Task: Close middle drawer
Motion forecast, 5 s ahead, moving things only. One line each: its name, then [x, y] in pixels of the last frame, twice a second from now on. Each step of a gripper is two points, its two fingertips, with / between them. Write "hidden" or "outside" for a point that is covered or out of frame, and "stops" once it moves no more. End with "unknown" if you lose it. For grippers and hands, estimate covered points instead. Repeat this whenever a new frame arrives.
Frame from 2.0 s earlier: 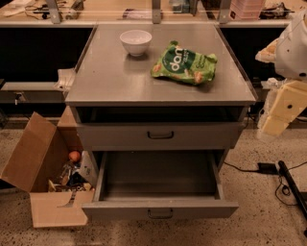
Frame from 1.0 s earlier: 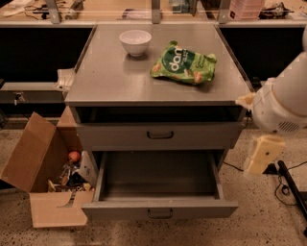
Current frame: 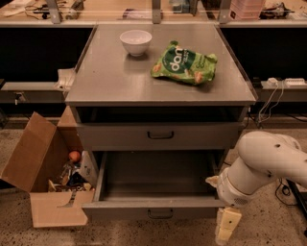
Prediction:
gray drawer with black handle: [160, 184] [160, 184] [160, 184] [160, 184] [160, 184] [160, 184] [160, 184] [160, 183] [160, 183] [159, 177] [159, 175]
robot gripper: [206, 180]/[220, 243] [202, 197]/[212, 239] [198, 214]/[203, 235] [198, 225]/[200, 228] [195, 227]/[197, 230] [191, 223]/[193, 226] [190, 221]/[192, 224] [190, 220]/[192, 224] [190, 218]/[192, 225] [190, 205]/[198, 241] [189, 201]/[201, 244]

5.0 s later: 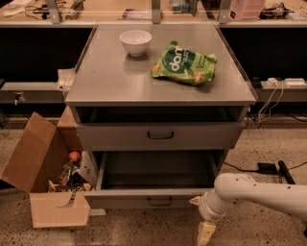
gray drawer with black handle: [159, 175] [159, 175] [159, 174] [159, 173] [159, 171] [159, 170] [159, 169] [159, 168] [159, 166] [159, 164] [159, 161]
robot gripper: [189, 201]/[201, 244] [189, 204]/[194, 222] [191, 205]/[192, 208] [193, 203]/[195, 206] [192, 200]/[193, 203] [192, 199]/[193, 202] [191, 197]/[192, 200] [190, 195]/[192, 198] [189, 192]/[191, 195] [189, 189]/[190, 192] [189, 186]/[190, 189]

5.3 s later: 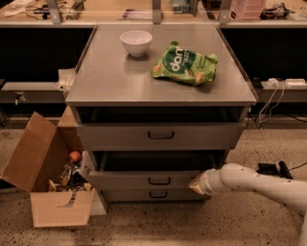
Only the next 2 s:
robot gripper: [189, 184]/[189, 187] [188, 180]/[189, 183] [188, 177]/[189, 180] stops

